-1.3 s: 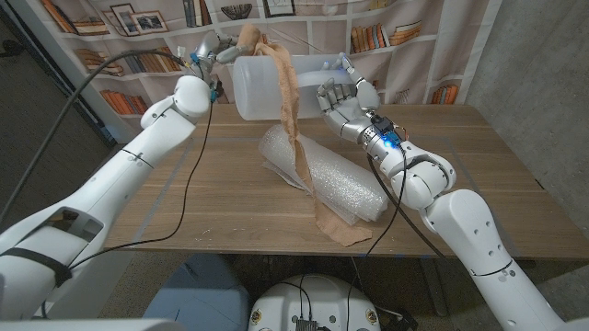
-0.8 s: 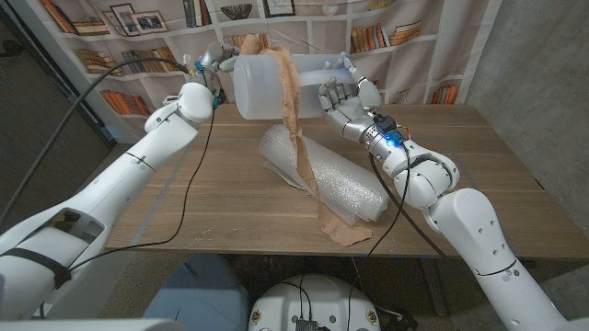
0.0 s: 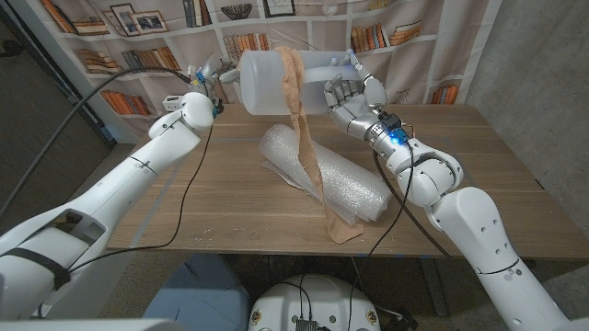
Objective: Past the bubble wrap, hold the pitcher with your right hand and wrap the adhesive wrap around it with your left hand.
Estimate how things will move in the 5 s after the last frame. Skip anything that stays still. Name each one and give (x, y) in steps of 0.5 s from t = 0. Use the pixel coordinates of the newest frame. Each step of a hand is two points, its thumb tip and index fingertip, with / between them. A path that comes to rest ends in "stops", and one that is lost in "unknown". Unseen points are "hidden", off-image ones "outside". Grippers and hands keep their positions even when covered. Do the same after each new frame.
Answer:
translucent plastic pitcher: (297, 82) (299, 75) (300, 68) (302, 62) (305, 57) (309, 52) (308, 50) (310, 48) (313, 49) (316, 51) (321, 52)
tan adhesive wrap: (303, 138) (303, 131) (303, 124) (304, 117) (305, 111) (306, 105) (308, 108) (310, 112) (313, 114) (316, 116) (319, 118)
left hand: (247, 72)/(241, 63) (252, 79)/(246, 70) (258, 87)/(250, 78) (263, 95)/(255, 86) (272, 104)/(265, 94) (281, 114)/(275, 102) (287, 120)/(279, 109) (295, 124)/(288, 113) (300, 128)/(297, 117) (305, 134)/(305, 121) (310, 138)/(312, 125)
right hand: (349, 51)/(341, 63) (351, 43)/(344, 55) (353, 36)/(346, 48) (355, 28)/(348, 41) (358, 24)/(351, 36) (360, 20)/(354, 31) (359, 17)/(353, 27) (359, 15)/(352, 25) (360, 15)/(354, 25) (362, 15)/(355, 24) (366, 14)/(358, 24)

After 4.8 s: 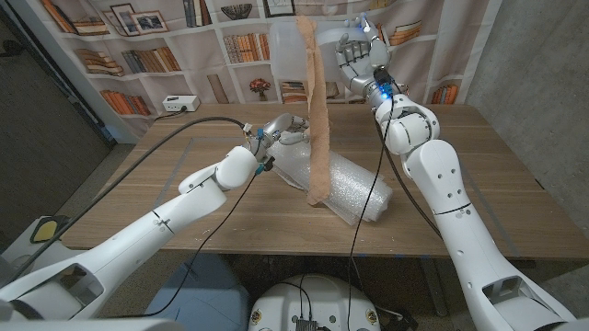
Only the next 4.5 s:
translucent plastic pitcher: (318, 52) (326, 52) (332, 55) (335, 58) (334, 60) (333, 62) (326, 67) (319, 60) (313, 60) (311, 65)
tan adhesive wrap: (318, 118) (322, 118) (322, 119) (320, 117) (316, 107) (312, 97) (311, 92) (312, 84) (308, 83) (300, 85)
left hand: (308, 137)/(310, 124) (314, 140)/(314, 126) (313, 141)/(314, 127) (310, 137)/(312, 121) (307, 122)/(306, 104) (303, 107)/(300, 86) (303, 97)/(300, 75) (301, 92)/(301, 71) (297, 88)/(297, 67) (289, 87)/(289, 67)
right hand: (364, 15)/(356, 24) (369, 14)/(362, 23) (374, 17)/(367, 26) (378, 21)/(371, 30) (379, 27)/(373, 35) (381, 32)/(375, 40) (375, 43)/(368, 50) (363, 48)/(357, 56) (356, 54)/(350, 61) (352, 58)/(346, 65)

